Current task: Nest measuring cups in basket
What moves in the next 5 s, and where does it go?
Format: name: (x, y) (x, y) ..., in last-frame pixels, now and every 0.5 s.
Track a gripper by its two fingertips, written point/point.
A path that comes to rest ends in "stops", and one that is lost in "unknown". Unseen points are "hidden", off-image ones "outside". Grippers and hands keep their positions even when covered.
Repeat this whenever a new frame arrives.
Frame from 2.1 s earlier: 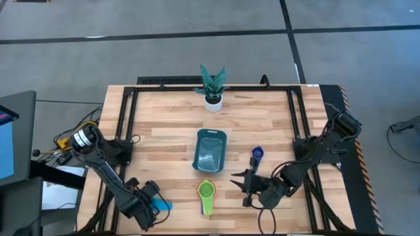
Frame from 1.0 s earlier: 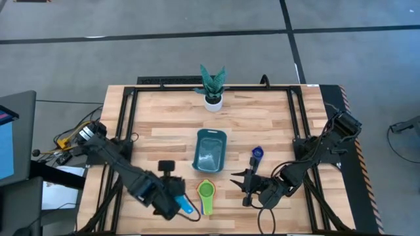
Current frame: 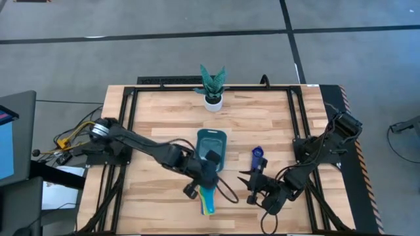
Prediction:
robot's left gripper: (214, 180)/(214, 180) (213, 187)/(212, 187) (213, 184)/(212, 186) (213, 182)/(213, 185) (204, 188)/(204, 189) (191, 185)/(191, 185) (195, 198)/(195, 198) (201, 203)/(201, 203) (202, 203)/(202, 203) (198, 200)/(198, 200) (191, 188)/(191, 188)
robot's right gripper: (237, 176)/(239, 171) (238, 175)/(240, 169) (238, 173)/(240, 168) (238, 173)/(240, 168) (224, 193)/(225, 187) (220, 195)/(220, 190) (217, 209)/(217, 206) (212, 204)/(212, 203) (218, 205)/(218, 204) (247, 163)/(250, 158) (260, 148)/(265, 143)

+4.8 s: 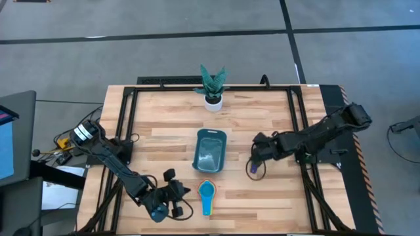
dark blue measuring cup: (257, 159) (257, 159) (260, 160) (259, 162) (258, 164) (257, 167) (256, 166) (255, 166) stops
robot's left gripper: (192, 191)/(192, 191) (192, 186)/(192, 186) (192, 186)/(192, 186) (191, 186)/(191, 186) (192, 184)/(192, 184) (192, 184)/(192, 184) (193, 183)/(193, 183) (193, 181)/(193, 181) (192, 180)/(192, 180) (191, 178)/(191, 178) (193, 175)/(193, 175)
robot's right gripper: (256, 151)/(262, 146) (259, 152)/(263, 148) (261, 151)/(261, 151) (252, 158)/(252, 158) (252, 158)/(253, 157) (254, 162)/(258, 157) (248, 164)/(248, 164) (245, 163)/(246, 161) (248, 161)/(250, 154) (248, 159)/(249, 154) (247, 156)/(248, 155)

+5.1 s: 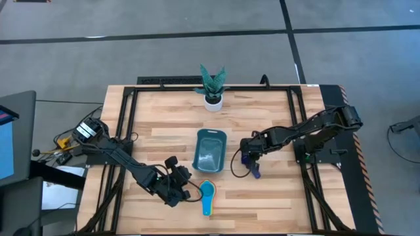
dark blue measuring cup: (251, 166) (250, 168) (248, 169) (233, 181) (216, 193) (207, 198) (206, 199) (206, 199) (208, 199) (211, 199) (213, 199)
robot's left gripper: (193, 175)/(193, 175) (193, 176)/(193, 176) (193, 177)/(193, 177) (193, 177)/(193, 177) (193, 177)/(193, 177) (192, 178)/(192, 178) (191, 180)/(191, 180) (192, 182)/(192, 182) (193, 192)/(193, 192) (199, 196)/(199, 196) (206, 196)/(206, 196)
robot's right gripper: (247, 156)/(247, 155) (246, 159)/(247, 155) (245, 159)/(246, 159) (234, 173)/(234, 173) (214, 183)/(214, 182) (210, 187)/(211, 186) (210, 189)/(211, 187) (213, 188)/(214, 185) (230, 190)/(234, 182) (220, 185)/(225, 179) (221, 189)/(227, 181)

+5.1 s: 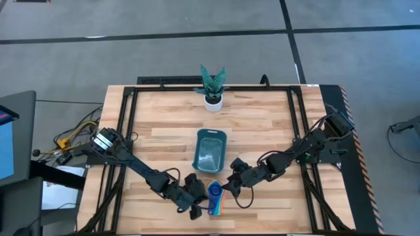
light blue measuring cup: (215, 196) (216, 195) (217, 195) (217, 195) (218, 194) (218, 194) (220, 193) (223, 193) (231, 191) (232, 181) (223, 168)
dark blue measuring cup: (214, 199) (214, 197) (214, 196) (216, 196) (217, 196) (218, 195) (220, 195) (223, 194) (231, 192) (232, 182) (223, 169)
nested green, yellow and orange measuring cups: (215, 195) (217, 195) (218, 194) (218, 194) (218, 194) (219, 193) (220, 193) (222, 193) (230, 191) (230, 181) (221, 168)
robot's left gripper: (208, 197)/(208, 197) (213, 196)/(213, 196) (214, 194)/(214, 194) (214, 195)/(214, 195) (215, 194)/(215, 194) (215, 193)/(215, 193) (215, 193)/(215, 193) (215, 193)/(215, 193) (211, 193)/(211, 193) (198, 174)/(198, 174) (189, 161)/(189, 161)
robot's right gripper: (222, 188)/(228, 180) (222, 187)/(229, 177) (219, 192)/(226, 184) (222, 192)/(228, 183) (221, 188)/(227, 180) (224, 186)/(229, 179) (225, 184)/(227, 181) (226, 184)/(228, 182) (233, 182)/(234, 179) (233, 170)/(235, 167) (218, 147)/(220, 144)

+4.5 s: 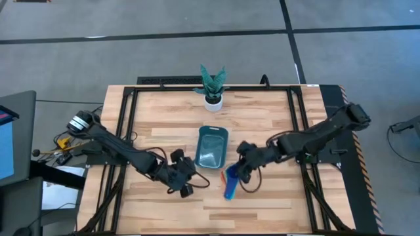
light blue measuring cup: (232, 181) (223, 168) (214, 155) (211, 150) stops
dark blue measuring cup: (232, 182) (223, 169) (214, 156) (211, 152) stops
nested green, yellow and orange measuring cups: (230, 181) (221, 168) (213, 155) (210, 150) stops
robot's left gripper: (198, 174)/(198, 174) (189, 161)/(189, 161) (183, 151)/(183, 151) (183, 146)/(183, 146) (183, 145)/(183, 145) (183, 144)/(183, 144) (185, 143)/(185, 143) (195, 148)/(195, 148) (197, 144)/(197, 144) (186, 135)/(186, 135) (171, 131)/(171, 131)
robot's right gripper: (233, 170)/(235, 167) (218, 147)/(220, 144) (213, 139)/(215, 136) (213, 142)/(215, 140) (213, 143)/(215, 140) (211, 141)/(216, 134) (213, 145)/(217, 137) (219, 154)/(222, 144) (243, 155)/(244, 144) (262, 164)/(258, 151) (272, 160)/(268, 148)

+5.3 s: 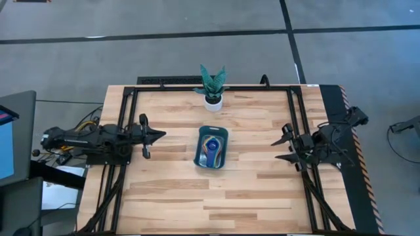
robot's left gripper: (166, 133)/(166, 133) (164, 136)/(164, 136) (165, 141)/(165, 141) (164, 148)/(164, 148) (165, 147)/(165, 147) (167, 150)/(167, 150) (168, 152)/(168, 152) (169, 142)/(169, 142) stops
robot's right gripper: (276, 158)/(271, 146) (272, 158)/(269, 146) (267, 154)/(265, 142) (263, 141)/(263, 135) (262, 136)/(262, 135) (259, 138)/(259, 137) (259, 139)/(259, 137) (260, 132)/(260, 130) (259, 133)/(259, 130) stops

